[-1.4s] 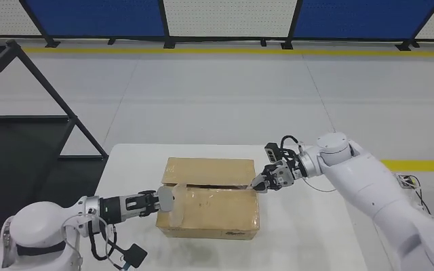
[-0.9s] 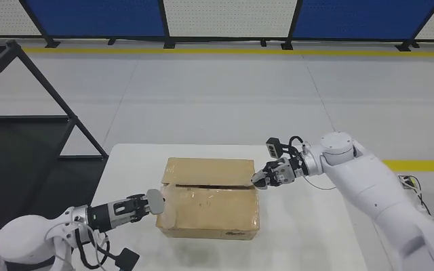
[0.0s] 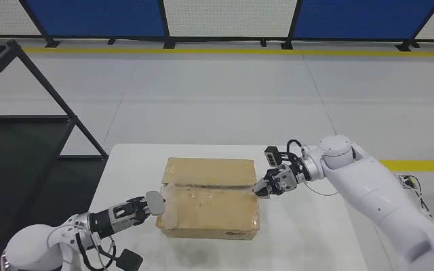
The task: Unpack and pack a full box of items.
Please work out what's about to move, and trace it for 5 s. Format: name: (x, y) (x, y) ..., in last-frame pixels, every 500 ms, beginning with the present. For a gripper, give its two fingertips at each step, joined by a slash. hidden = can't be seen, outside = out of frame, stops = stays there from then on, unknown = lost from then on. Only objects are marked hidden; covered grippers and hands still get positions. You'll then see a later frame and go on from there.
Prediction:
clear tape strip: (205, 191) (206, 191) (206, 191) (206, 191) (206, 192) (208, 189) (210, 184) (212, 179) (215, 175) (217, 170) (219, 165)
robot's right gripper: (252, 192)/(252, 192) (252, 190)/(253, 190) (253, 190)/(253, 191) (249, 181)/(260, 196) (251, 171)/(262, 189) (260, 156)/(273, 186) (262, 154)/(271, 183) (278, 172)/(277, 185) (268, 188)/(271, 192) (263, 189)/(264, 189) (263, 190)/(264, 189)

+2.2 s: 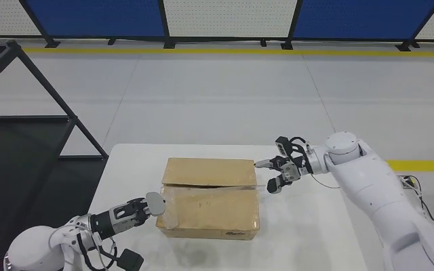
clear tape strip: (207, 192) (209, 187) (211, 182) (213, 178) (215, 173) (218, 168) (220, 163) (222, 158) (224, 153) (226, 148) (228, 143)
robot's right gripper: (255, 163)/(270, 190) (262, 153)/(272, 184) (275, 162)/(277, 180) (277, 173)/(276, 186) (265, 191)/(268, 192) (263, 189)/(265, 188) (261, 191)/(262, 190) (260, 188)/(260, 188) (265, 182)/(265, 182) (267, 192)/(272, 185) (258, 194)/(266, 184)

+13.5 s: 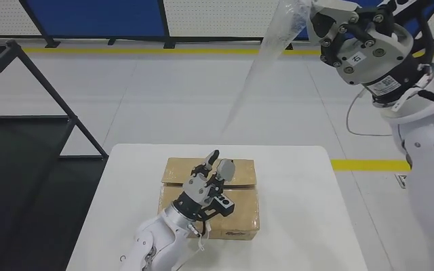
clear tape strip: (265, 58) (266, 68) (266, 70) (269, 71) (265, 73) (267, 75) (268, 79) (266, 79) (255, 86) (244, 121) (237, 148)
robot's left gripper: (235, 164)/(216, 150) (234, 160)/(218, 148) (227, 155)/(222, 151) (235, 166)/(202, 144) (238, 162)/(211, 143) (231, 154)/(223, 149) (233, 158)/(220, 148) (223, 155)/(223, 155) (214, 155)/(214, 155) (194, 169)/(193, 169) (192, 183)/(192, 183)
robot's right gripper: (310, 3)/(309, 4) (311, 5)/(310, 6) (313, 6)/(312, 7) (315, 7)/(314, 8) (315, 10)/(315, 11) (321, 13)/(320, 14) (324, 15)/(324, 16) (327, 12)/(326, 12) (315, 28)/(314, 29) (335, 43)/(302, 95) (299, 86)/(291, 132)

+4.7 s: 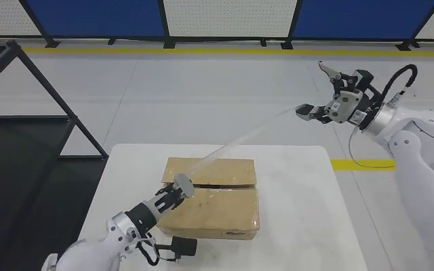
clear tape strip: (241, 140) (234, 154) (224, 170) (205, 186) (208, 181) (208, 165) (194, 150) (176, 149) (158, 148) (141, 147) (123, 146)
robot's left gripper: (192, 181)/(192, 181) (192, 183)/(192, 183) (175, 189)/(175, 189) (174, 204)/(174, 204) (181, 198)/(181, 198) (185, 175)/(185, 175) (165, 149)/(165, 150) (187, 167)/(187, 168) (204, 177)/(204, 177) (167, 168)/(167, 168) (158, 165)/(158, 165)
robot's right gripper: (321, 61)/(297, 112) (294, 98)/(292, 142) (291, 113)/(293, 157) (287, 109)/(289, 153) (281, 116)/(281, 159) (272, 132)/(273, 175) (266, 137)/(268, 179) (262, 137)/(265, 180) (269, 128)/(267, 171) (282, 117)/(274, 159) (281, 117)/(273, 160)

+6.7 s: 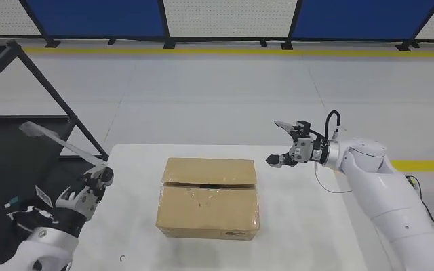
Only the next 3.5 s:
clear tape strip: (62, 143) (72, 141) (58, 121) (134, 151) (122, 163) (104, 163) (195, 176) (182, 171)
robot's left gripper: (104, 165)/(104, 164) (114, 178)/(114, 177) (109, 182)/(109, 182) (107, 184)/(107, 184) (98, 182)/(98, 183) (92, 170)/(92, 170) (156, 188)/(157, 188) (143, 188)/(143, 189)
robot's right gripper: (276, 120)/(267, 164) (276, 120)/(268, 163) (274, 122)/(266, 165) (275, 124)/(266, 167) (274, 124)/(265, 167) (275, 126)/(266, 168) (281, 126)/(269, 168) (283, 127)/(272, 169)

